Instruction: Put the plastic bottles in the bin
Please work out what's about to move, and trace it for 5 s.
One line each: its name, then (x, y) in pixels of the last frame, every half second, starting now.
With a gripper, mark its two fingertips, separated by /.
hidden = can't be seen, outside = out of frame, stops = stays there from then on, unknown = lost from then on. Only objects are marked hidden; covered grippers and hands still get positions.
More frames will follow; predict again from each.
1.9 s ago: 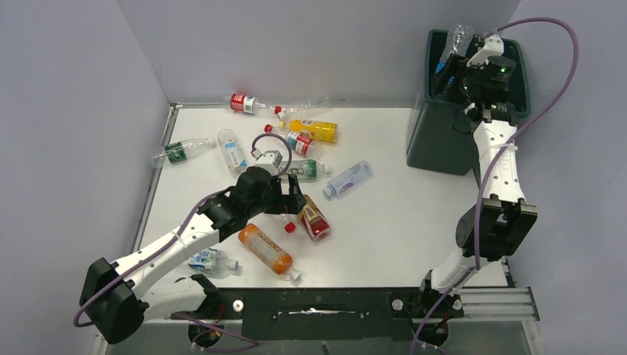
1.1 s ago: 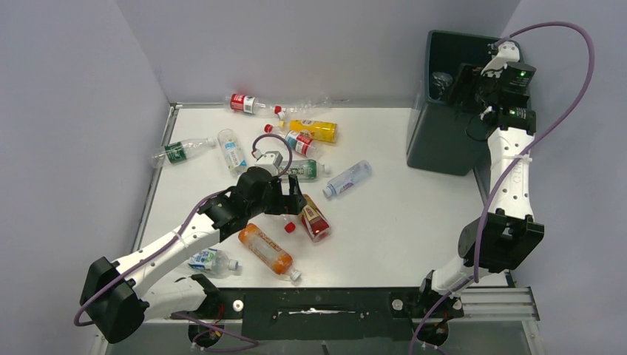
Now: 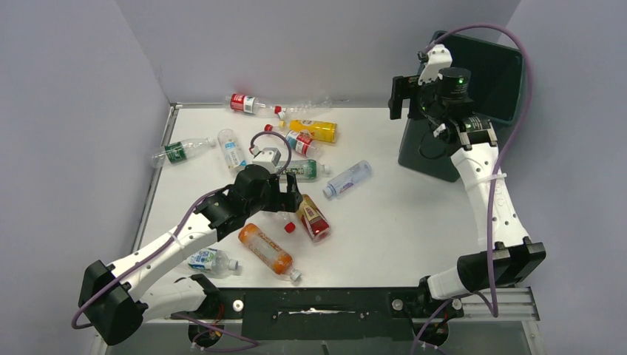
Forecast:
robot's left gripper: (275, 195)/(301, 198) (276, 195)/(302, 198) (274, 195)/(300, 198) (273, 205)/(299, 207) (275, 211)/(302, 210) (276, 212)/(303, 210) (278, 211)/(304, 209) (278, 213)/(304, 211) (278, 214)/(304, 213) stops
robot's right gripper: (391, 102)/(422, 97) (398, 90)/(429, 88) (399, 82)/(423, 82) (395, 85)/(420, 84) (391, 81)/(418, 80) (392, 78)/(416, 77) (394, 77)/(415, 76) (403, 76)/(411, 76) (409, 80)/(413, 80) (416, 89)/(420, 88) (419, 95)/(422, 94)

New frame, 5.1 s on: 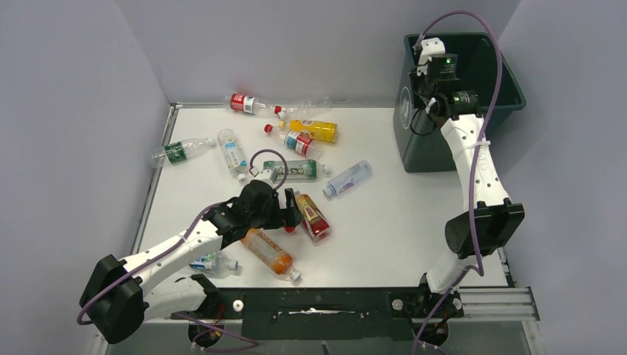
robot's left gripper: (278, 219)/(302, 218) (279, 218)/(303, 217) (279, 209)/(303, 210) (271, 174)/(298, 176) (283, 152)/(308, 157) (324, 168)/(345, 181) (327, 173)/(347, 189) (330, 177)/(346, 191) (333, 176)/(347, 189) (333, 180)/(345, 191) (335, 182)/(344, 190)
robot's right gripper: (417, 96)/(421, 96) (412, 91)/(445, 87) (421, 77)/(457, 77) (407, 78)/(443, 74) (361, 151)/(386, 148) (368, 179)/(393, 180) (371, 188)/(395, 191) (370, 193)/(394, 196) stops

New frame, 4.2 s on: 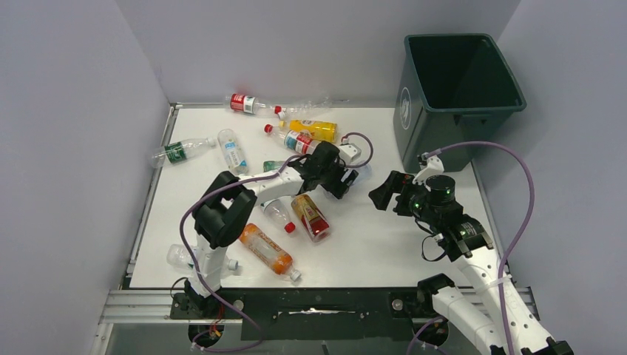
clear bottle with purple label: (348, 180) (348, 176) (349, 171) (346, 169) (341, 175) (342, 182) (347, 189) (350, 192) stops
robot's left gripper: (332, 176)/(347, 190) (335, 181)/(344, 189) (332, 180)/(341, 188) (327, 178)/(337, 186) (322, 183)/(332, 190) (323, 190)/(333, 197) (332, 197)/(341, 205) (335, 199)/(343, 208) (335, 201)/(344, 210) (336, 202)/(344, 211) (329, 199)/(345, 214)
robot's right gripper: (371, 193)/(395, 196) (371, 193)/(395, 196) (372, 193)/(396, 197) (369, 195)/(392, 199) (362, 180)/(380, 186) (359, 168)/(371, 177) (354, 166)/(365, 175) (355, 169)/(364, 176) (357, 177)/(364, 182) stops

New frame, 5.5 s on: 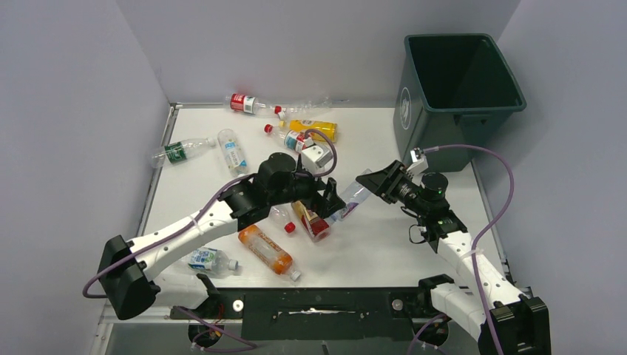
clear bottle with purple label: (352, 197) (370, 153) (411, 112) (461, 79) hidden hidden hidden hidden hidden hidden hidden
robot's left gripper: (327, 186)/(344, 203) (316, 175)/(335, 190) (312, 180)/(331, 195) (312, 183)/(331, 198) (309, 187)/(330, 199) (299, 185)/(322, 193) (269, 176)/(292, 178) (250, 178)/(272, 175) (253, 179)/(274, 176) stops
robot's right gripper: (358, 179)/(365, 183) (376, 137)/(385, 140) (416, 73)/(431, 75) (477, 53)/(495, 59) (471, 58)/(498, 68) (443, 67)/(473, 74) (351, 139)/(377, 131) (311, 212)/(334, 199) (305, 232)/(328, 217) (305, 235)/(324, 221) (306, 229)/(322, 218)

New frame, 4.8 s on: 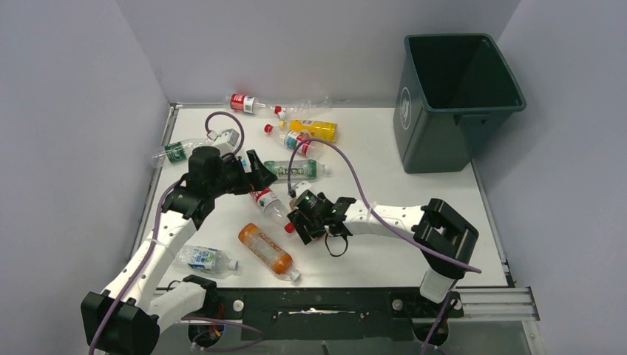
amber bottle with red and gold label: (308, 214) (309, 209) (310, 205) (311, 205) (314, 198) (319, 174) (324, 146) (333, 128) (357, 98) (428, 57) (450, 80)
robot's right gripper: (307, 233)/(322, 222) (307, 223)/(324, 213) (311, 223)/(328, 213) (312, 223)/(329, 213) (315, 217)/(333, 207) (319, 194)/(338, 185) (322, 170)/(343, 160) (324, 163)/(345, 154) (346, 119)/(370, 111) (418, 76)/(443, 75) (443, 73)/(475, 78)

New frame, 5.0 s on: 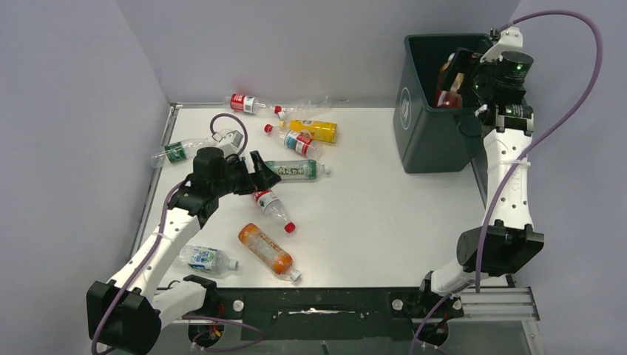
robot's left gripper: (260, 181)/(279, 178) (260, 181)/(280, 178) (260, 184)/(281, 180) (249, 190)/(271, 182) (246, 206)/(266, 192) (244, 214)/(264, 199) (247, 211)/(265, 195) (250, 208)/(266, 194) (253, 207)/(267, 195) (250, 203)/(264, 193) (262, 189)/(275, 179)
robot's right gripper: (443, 74)/(474, 79) (400, 107)/(433, 106) (348, 171)/(374, 157) (339, 183)/(363, 170) (335, 189)/(359, 176) (329, 197)/(352, 185) (319, 211)/(341, 197) (313, 214)/(334, 201) (311, 218)/(332, 204) (306, 218)/(328, 204) (291, 214)/(309, 200)

